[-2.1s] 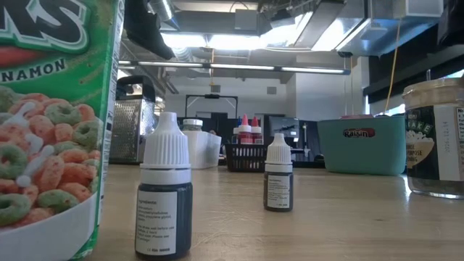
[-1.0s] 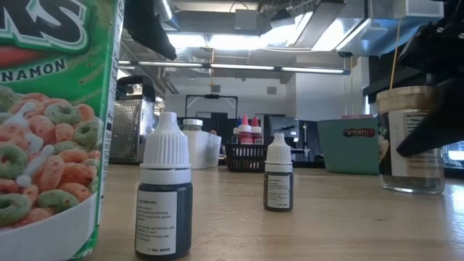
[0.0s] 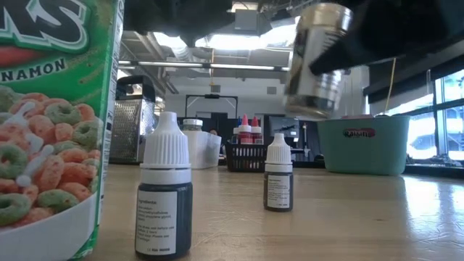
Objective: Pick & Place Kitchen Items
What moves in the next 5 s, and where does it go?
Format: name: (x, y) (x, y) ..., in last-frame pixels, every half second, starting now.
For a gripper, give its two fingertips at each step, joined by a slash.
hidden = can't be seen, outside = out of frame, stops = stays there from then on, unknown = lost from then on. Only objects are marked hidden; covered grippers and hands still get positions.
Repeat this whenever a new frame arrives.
glass spice jar with gold lid: (318, 62) (303, 57) (302, 56) (300, 54) (301, 53) (295, 54) (294, 56) (297, 59) (297, 58) (295, 57) (293, 61)
robot's left gripper: (235, 18)/(232, 8) (245, 19)/(241, 8) (246, 17)/outside (267, 8)/outside (293, 27)/(293, 5) (293, 37)/(288, 14) (295, 30)/(295, 7) (306, 35)/(311, 22) (308, 31)/(312, 13) (307, 34)/(311, 16) (305, 37)/(311, 21)
robot's right gripper: (309, 73)/(291, 80) (293, 66)/(277, 74) (292, 66)/(276, 74) (285, 58)/(270, 67) (289, 63)/(273, 71) (283, 60)/(269, 68) (282, 64)/(269, 71) (285, 71)/(272, 77) (282, 66)/(269, 72) stops

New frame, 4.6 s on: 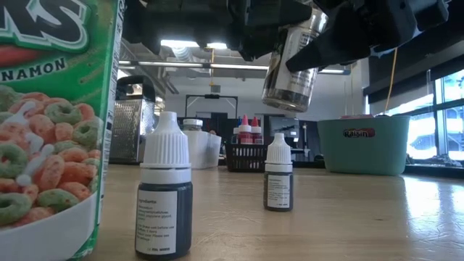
glass spice jar with gold lid: (294, 57) (293, 62) (291, 61) (287, 52) (255, 50) (214, 72) (214, 97) (213, 113) (213, 117) (211, 124) (210, 131)
robot's left gripper: (306, 35)/(311, 17) (305, 37)/(311, 21) (305, 41)/(310, 25) (303, 40)/(308, 25) (263, 19)/(270, 8) (210, 51)/(219, 44) (204, 82)/(216, 77) (208, 97)/(221, 93) (204, 98)/(217, 95) (203, 106)/(216, 103) (203, 112)/(217, 109)
robot's right gripper: (280, 69)/(268, 74) (281, 69)/(268, 75) (280, 68)/(269, 79) (287, 74)/(275, 90) (292, 80)/(282, 92) stops

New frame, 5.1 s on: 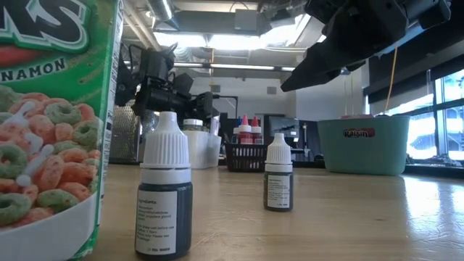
robot's left gripper: (204, 112)/(217, 109) (205, 112)/(218, 110) (203, 115)/(216, 112) (205, 115)/(218, 113) (209, 102)/(223, 99) (214, 49)/(216, 38) (182, 38)/(173, 24) (171, 40)/(152, 21) (169, 47)/(153, 33) (170, 49)/(155, 37) (167, 56)/(154, 45)
robot's right gripper: (291, 78)/(281, 90) (291, 78)/(281, 89) (291, 78)/(281, 89) (291, 78)/(281, 89) (291, 78)/(281, 90) (332, 60)/(292, 79) (325, 60)/(276, 84) (337, 68)/(266, 106) (362, 79)/(276, 91) (350, 133)/(244, 128) (336, 129)/(232, 123)

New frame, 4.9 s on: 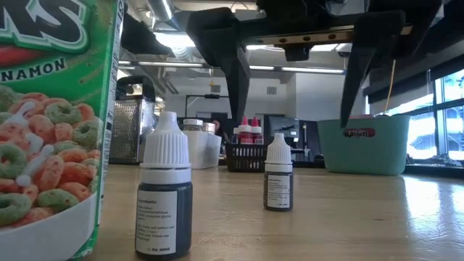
small dark dropper bottle with white cap: (278, 173) (278, 173) (278, 173) (278, 173) (278, 173) (267, 173) (294, 125) (261, 86) (258, 101) (265, 126) (265, 134)
robot's left gripper: (169, 52)/(156, 41) (161, 65)/(149, 50) (150, 81)/(142, 63) (148, 76)/(138, 56) stops
robot's right gripper: (341, 128)/(237, 123) (332, 149)/(227, 142) (331, 159)/(219, 146) (316, 199)/(221, 180) (287, 205)/(228, 191) (273, 202)/(243, 195) (298, 151)/(282, 152) (262, 94)/(256, 96) (260, 112)/(256, 114) (257, 126)/(254, 127) (264, 145)/(262, 146)

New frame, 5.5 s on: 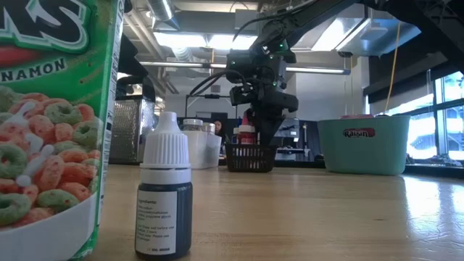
small dark dropper bottle with white cap: (265, 143) (262, 144) (260, 146) (258, 148) (258, 152) stops
robot's left gripper: (148, 75)/(138, 57) (148, 75)/(138, 57) (148, 75)/(138, 57) (148, 75)/(138, 57) (148, 75)/(138, 57) (148, 75)/(138, 57) (150, 72)/(139, 55) (164, 48)/(154, 28) (163, 46)/(150, 25) (161, 51)/(147, 31) (160, 53)/(145, 35)
robot's right gripper: (261, 148)/(259, 149) (259, 148)/(256, 148) (258, 148)/(255, 148) (255, 147)/(252, 147) (262, 141)/(258, 142) (269, 106)/(265, 111) (286, 40)/(275, 52) (298, 13)/(286, 24) (309, 3)/(296, 15) (361, 4)/(339, 19) outside

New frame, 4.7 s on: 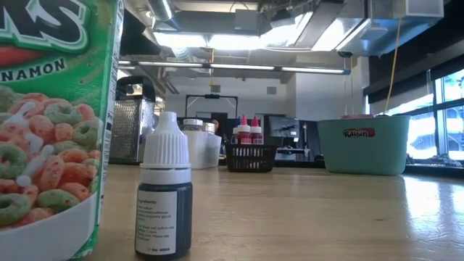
robot's left gripper: (160, 52)/(146, 33) (156, 52)/(136, 35) (150, 33)/(119, 18) (153, 40)/(119, 30) (156, 56)/(120, 51) (156, 59)/(121, 56) (158, 55)/(124, 49) stops
robot's right gripper: outside/(302, 3) outside outside outside outside outside outside outside outside outside outside

